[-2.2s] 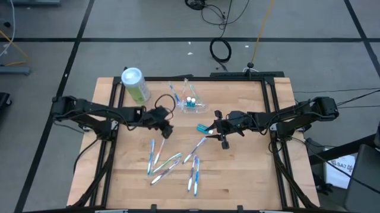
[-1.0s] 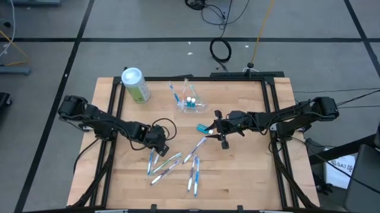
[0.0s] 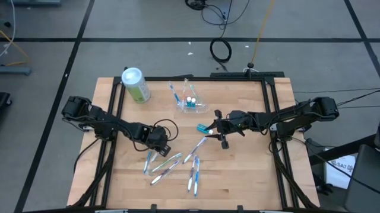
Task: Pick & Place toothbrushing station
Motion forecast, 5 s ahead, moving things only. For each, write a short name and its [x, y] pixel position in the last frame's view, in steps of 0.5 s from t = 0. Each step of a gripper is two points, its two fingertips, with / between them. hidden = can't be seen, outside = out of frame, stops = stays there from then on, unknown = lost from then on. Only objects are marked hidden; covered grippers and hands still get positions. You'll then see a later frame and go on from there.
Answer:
pink toothbrush: [159, 150] [171, 143] [183, 136] [195, 129] [195, 128] [197, 128] [196, 130] [197, 123] [197, 116] [198, 110] [202, 102]
robot's left gripper: [162, 147]/[162, 148] [169, 144]/[170, 144] [180, 135]/[180, 135] [196, 127]/[196, 127] [197, 127]/[197, 127] [197, 127]/[197, 127] [197, 127]/[197, 127] [196, 124]/[196, 125] [191, 118]/[195, 124] [191, 118]/[194, 124] [191, 114]/[194, 121]
robot's right gripper: [205, 136]/[204, 131] [205, 136]/[204, 131] [205, 136]/[204, 131] [202, 133]/[201, 128] [201, 130]/[200, 124] [200, 127]/[200, 121] [200, 124]/[200, 124] [200, 122]/[200, 122] [200, 116]/[200, 116] [205, 101]/[205, 101] [208, 92]/[208, 92]

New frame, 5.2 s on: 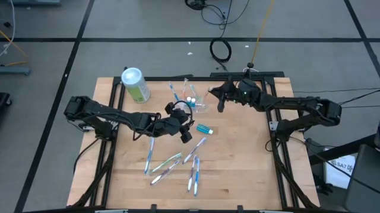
robot's right gripper: [209, 90]/[209, 90] [209, 90]/[210, 90] [209, 93]/[209, 93] [207, 95]/[207, 95] [206, 95]/[206, 94] [205, 95]/[208, 90] [207, 95]/[210, 89] [206, 105]/[208, 99] [208, 126]/[209, 119] [212, 132]/[213, 125] [213, 132]/[214, 127]

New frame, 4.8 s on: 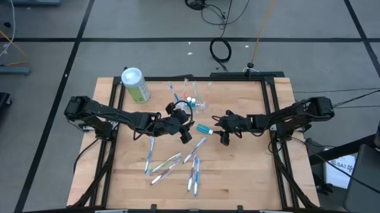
robot's left gripper: [191, 115]/[195, 121] [191, 115]/[195, 121] [191, 115]/[195, 121] [191, 115]/[195, 121] [191, 115]/[195, 121] [191, 115]/[195, 121] [195, 119]/[198, 126] [200, 120]/[201, 126] [201, 122]/[202, 128] [204, 119]/[205, 128] [204, 120]/[204, 128]
robot's right gripper: [213, 131]/[214, 125] [212, 133]/[213, 128] [212, 135]/[213, 129] [210, 135]/[212, 130] [210, 135]/[211, 131] [210, 135]/[211, 132] [210, 129]/[210, 126] stops

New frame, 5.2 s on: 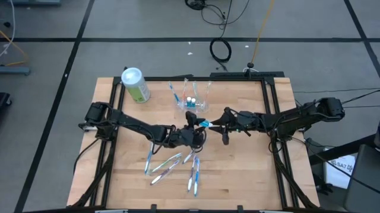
teal toothpaste tube: [204, 124] [203, 124] [203, 125] [203, 125] [201, 120] [199, 112] [196, 104] [193, 101] stops
robot's left gripper: [205, 118]/[205, 126] [205, 118]/[205, 126] [205, 122]/[205, 124] [205, 121]/[205, 123] [203, 118]/[203, 120] [201, 107]/[203, 110] [198, 102]/[199, 105] [193, 100]/[194, 102] stops

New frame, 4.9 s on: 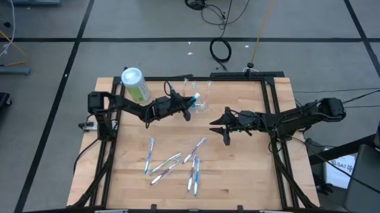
robot's left gripper: [194, 98]/[195, 100] [195, 98]/[196, 100] [195, 98]/[196, 100] [195, 98]/[196, 100] [198, 99]/[199, 101] [198, 99]/[199, 101] [197, 97]/[200, 102] [197, 94]/[201, 99] [196, 104]/[199, 110] [190, 125]/[191, 132] [176, 148]/[177, 155]

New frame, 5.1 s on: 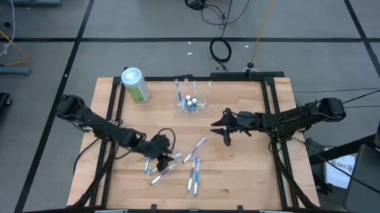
green toothbrush: [166, 163] [166, 163] [166, 163] [166, 162] [168, 159] [174, 151] [176, 141] [178, 131] [181, 121] [185, 111] [183, 96]
robot's left gripper: [172, 153]/[174, 159] [159, 161]/[162, 166] [159, 165]/[162, 171] [159, 163]/[162, 166] [161, 163]/[162, 164] [170, 156]/[170, 157] [173, 145]/[173, 146] [174, 136]/[174, 136] [177, 128]/[177, 128] [182, 118]/[182, 118] [181, 104]/[182, 105]

